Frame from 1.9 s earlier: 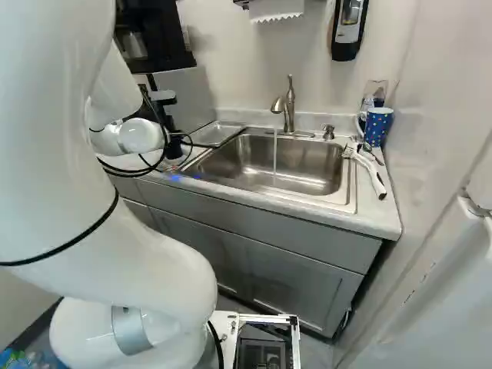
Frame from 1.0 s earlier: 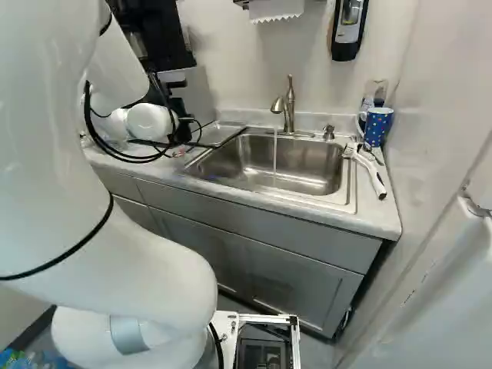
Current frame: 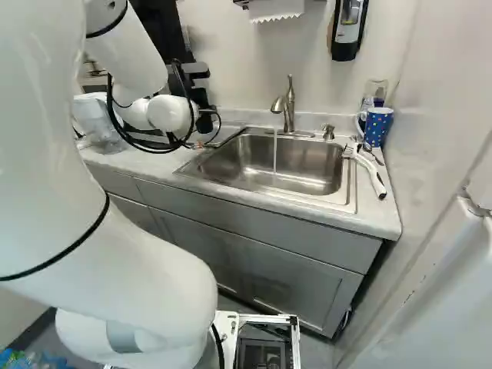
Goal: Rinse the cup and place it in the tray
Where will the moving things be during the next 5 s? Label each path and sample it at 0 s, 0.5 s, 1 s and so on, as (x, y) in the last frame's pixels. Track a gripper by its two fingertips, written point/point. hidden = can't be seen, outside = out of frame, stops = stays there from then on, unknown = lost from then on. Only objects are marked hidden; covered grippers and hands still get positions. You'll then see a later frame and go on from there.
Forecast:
black cup: (201, 113) (214, 112) (226, 116) (234, 124) (240, 132) (248, 138) (258, 140) (267, 144) (277, 148) stops
black robot gripper: (193, 107)/(214, 109) (205, 106)/(226, 109) (217, 112)/(239, 114) (225, 120)/(246, 122) (231, 128)/(252, 131) (239, 134)/(260, 137) (248, 137)/(269, 140) (258, 141)/(279, 144) (268, 145)/(289, 148) stops

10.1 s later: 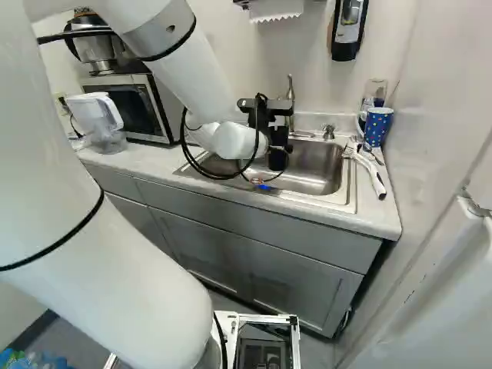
black cup: (278, 148) (275, 148) (263, 147) (253, 142) (245, 135) (243, 123) (241, 113) (241, 107) stops
black robot gripper: (269, 145)/(291, 148) (266, 145)/(288, 148) (254, 143)/(275, 146) (244, 138)/(265, 141) (236, 131)/(258, 134) (233, 119)/(255, 122) (232, 110)/(254, 112) (232, 104)/(254, 105) (232, 99)/(254, 103) (233, 97)/(253, 106) (234, 95)/(252, 109)

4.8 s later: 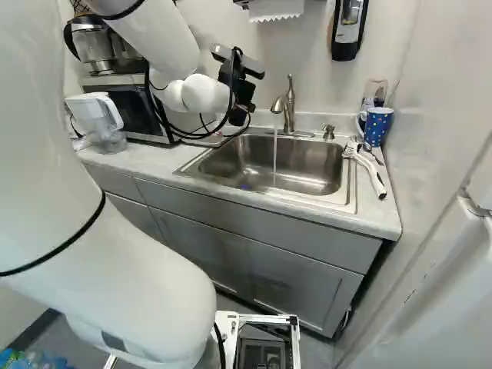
black robot gripper: (233, 96)/(253, 108) (234, 94)/(251, 111) (237, 91)/(247, 114) (239, 91)/(244, 114) (242, 91)/(242, 114) stops

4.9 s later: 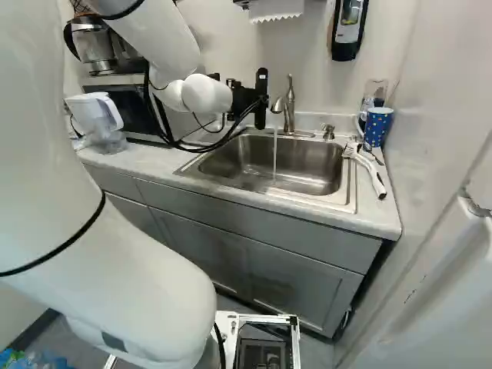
black cup: (242, 102) (242, 102) (241, 103) (241, 103) (241, 103) (241, 103) (241, 103) (240, 102) (236, 102) (228, 101) (221, 104)
black robot gripper: (244, 91)/(240, 114) (241, 91)/(243, 114) (238, 91)/(246, 114) (236, 93)/(249, 113) (234, 95)/(251, 110) (232, 97)/(253, 106) (232, 98)/(253, 104) (231, 99)/(253, 102) (228, 99)/(249, 101) (220, 98)/(241, 99) (213, 101)/(233, 102)

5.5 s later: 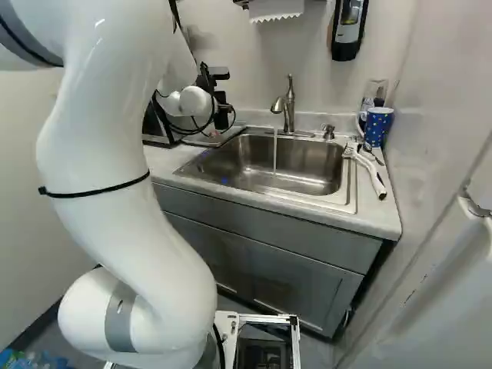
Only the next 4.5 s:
black robot gripper: (211, 107)/(231, 109) (211, 111)/(231, 113) (210, 114)/(232, 116) (209, 109)/(234, 112) (208, 104)/(236, 107) (207, 99)/(237, 102) (206, 91)/(237, 94) (209, 83)/(240, 85) (218, 75)/(251, 78) (229, 75)/(261, 77)

